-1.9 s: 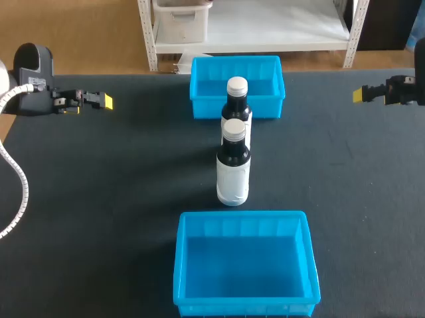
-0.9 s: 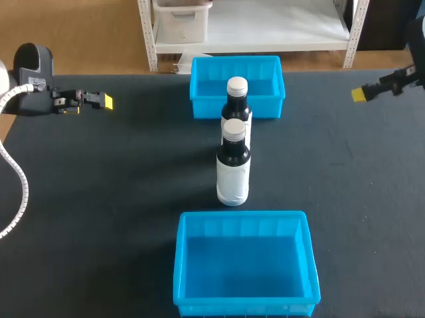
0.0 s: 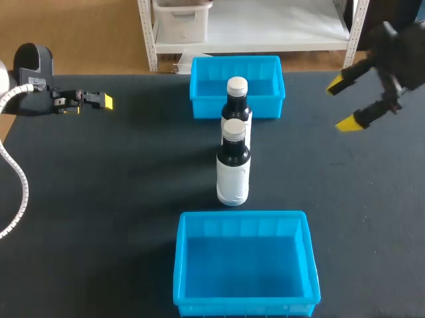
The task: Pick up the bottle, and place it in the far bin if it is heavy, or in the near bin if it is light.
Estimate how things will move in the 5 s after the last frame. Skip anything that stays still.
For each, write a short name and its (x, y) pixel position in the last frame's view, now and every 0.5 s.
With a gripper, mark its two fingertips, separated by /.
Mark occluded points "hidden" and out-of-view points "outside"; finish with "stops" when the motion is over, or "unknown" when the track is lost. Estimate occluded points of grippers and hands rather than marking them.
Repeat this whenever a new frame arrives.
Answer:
dark bottle with white label and cap: (234, 165) (234, 165) (234, 165) (234, 165) (234, 165) (234, 166) (234, 168) (244, 162) (267, 145) (290, 127) (321, 116)
robot's right gripper: (338, 127)/(329, 94) (291, 145)/(287, 113) (258, 158)/(257, 127) (235, 161)/(237, 131) (229, 165)/(230, 134) (228, 164)/(229, 139) (229, 158)/(229, 142) (230, 154)/(230, 140) (251, 127)/(253, 113) (283, 110)/(285, 96) (318, 100)/(321, 85)

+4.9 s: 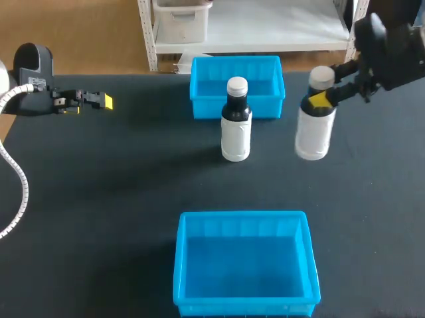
dark bottle with white label and cap: (316, 116) (341, 115) (350, 120) (323, 143) (279, 180) (242, 208) (217, 223) (216, 234) stops
robot's right gripper: (312, 101)/(314, 87) (343, 94)/(347, 81) (361, 103)/(357, 86) (332, 127)/(319, 109) (289, 164)/(271, 146) (244, 195)/(226, 179) (220, 209)/(202, 195) (218, 223)/(201, 209) (224, 230)/(199, 208) (262, 183)/(238, 154) (275, 130)/(270, 103)

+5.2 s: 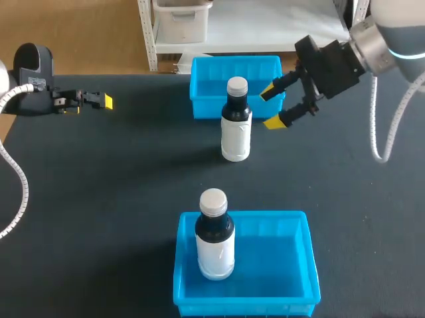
dark bottle with white label and cap: (236, 122) (236, 122) (236, 123) (238, 128) (248, 122) (262, 112) (272, 113) (281, 121) (290, 128) (294, 131) (294, 131)
robot's right gripper: (266, 125)/(263, 99) (247, 118)/(243, 94) (231, 121)/(229, 98) (227, 118)/(227, 107) (232, 113)/(232, 101) (247, 100)/(248, 88) (274, 89)/(276, 77) (290, 99)/(291, 87) (283, 117)/(284, 106) (289, 123)/(289, 98) (298, 123)/(299, 97)

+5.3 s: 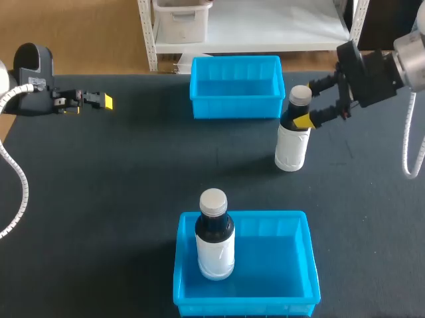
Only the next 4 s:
dark bottle with white label and cap: (294, 131) (312, 125) (331, 120) (345, 120) (323, 147) (309, 170) (297, 190) (286, 208) (278, 220)
robot's right gripper: (296, 123)/(297, 99) (302, 109)/(303, 98) (333, 95)/(333, 83) (350, 103)/(347, 88) (335, 134)/(323, 116) (323, 153)/(306, 138) (308, 171)/(287, 157) (298, 194)/(277, 180) (286, 211)/(267, 198)

